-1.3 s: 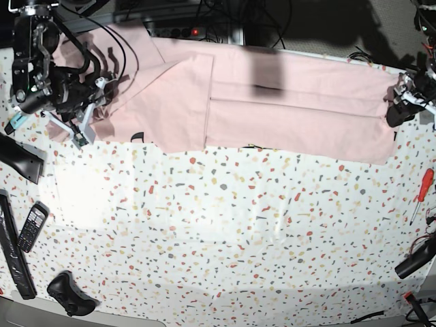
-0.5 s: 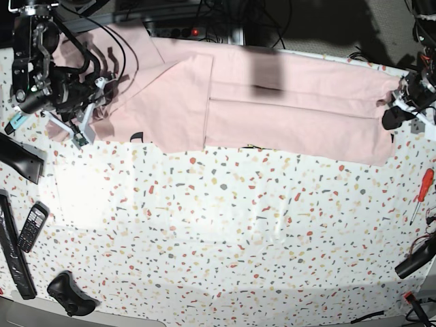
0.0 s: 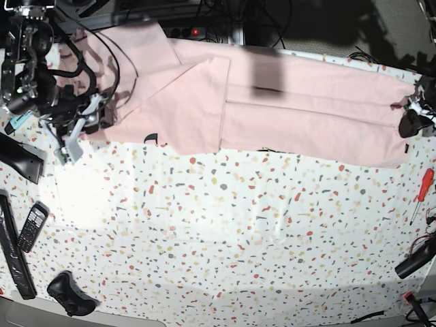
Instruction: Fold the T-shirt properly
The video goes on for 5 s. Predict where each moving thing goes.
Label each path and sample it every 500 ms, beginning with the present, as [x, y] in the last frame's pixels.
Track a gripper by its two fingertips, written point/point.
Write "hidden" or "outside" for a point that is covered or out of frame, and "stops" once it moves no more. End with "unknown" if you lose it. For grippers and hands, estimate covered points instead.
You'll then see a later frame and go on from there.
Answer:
pink T-shirt with black lettering: [230, 98] [216, 98] [202, 97] [189, 97] [190, 96] [190, 96] [191, 96] [192, 96] [198, 96] [177, 103] [201, 108]
robot's left gripper: [407, 144]/[406, 144] [385, 156]/[383, 156] [300, 135]/[298, 134] [239, 129]/[238, 128] [220, 139]/[206, 124] [312, 166]/[296, 154] [357, 164]/[339, 156] [356, 164]/[339, 156] [356, 164]/[339, 156] [359, 162]/[341, 154] [357, 153]/[340, 144]
robot's right gripper: [111, 134]/[98, 141] [95, 145]/[83, 151] [96, 146]/[83, 151] [95, 146]/[83, 151] [95, 146]/[83, 151] [95, 132]/[83, 137] [58, 108]/[47, 110] [82, 103]/[72, 105] [119, 95]/[114, 96] [79, 124]/[77, 124] [188, 140]/[187, 141]

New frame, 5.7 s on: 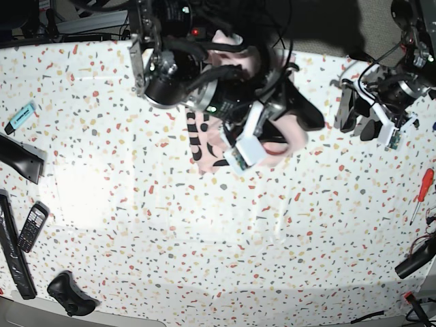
pink T-shirt with black lettering: [244, 106] [248, 104] [251, 104] [251, 104] [249, 105] [243, 111] [236, 118] [234, 127] [247, 127] [254, 129] [258, 132]
robot's left gripper: [357, 147]/[339, 138] [357, 147]/[339, 138] [332, 164]/[315, 154] [247, 119]/[231, 104] [325, 107]/[308, 93] [305, 87]/[300, 84] [301, 97]/[299, 96] [291, 158]/[289, 157] [315, 202]/[313, 202] [319, 143]/[318, 142] [297, 117]/[295, 116]
robot's right gripper: [326, 134]/[312, 150] [334, 146]/[319, 164] [220, 200]/[201, 208] [191, 193]/[174, 198] [208, 188]/[191, 195] [244, 162]/[244, 162] [201, 179]/[201, 179] [184, 165]/[184, 165] [213, 139]/[213, 139] [164, 168]/[164, 168] [188, 116]/[188, 116]

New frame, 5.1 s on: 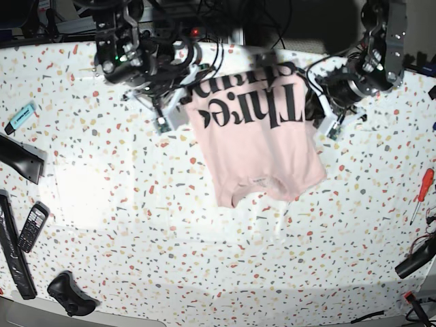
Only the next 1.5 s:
pink T-shirt with black lettering: [258, 133] [265, 138] stops
robot's left gripper: [298, 125]/[296, 124] [315, 140]/[314, 140] [356, 90]/[356, 89] [350, 19]/[350, 19]
robot's right gripper: [202, 109]/[201, 109] [193, 114]/[192, 114] [144, 65]/[144, 65] outside

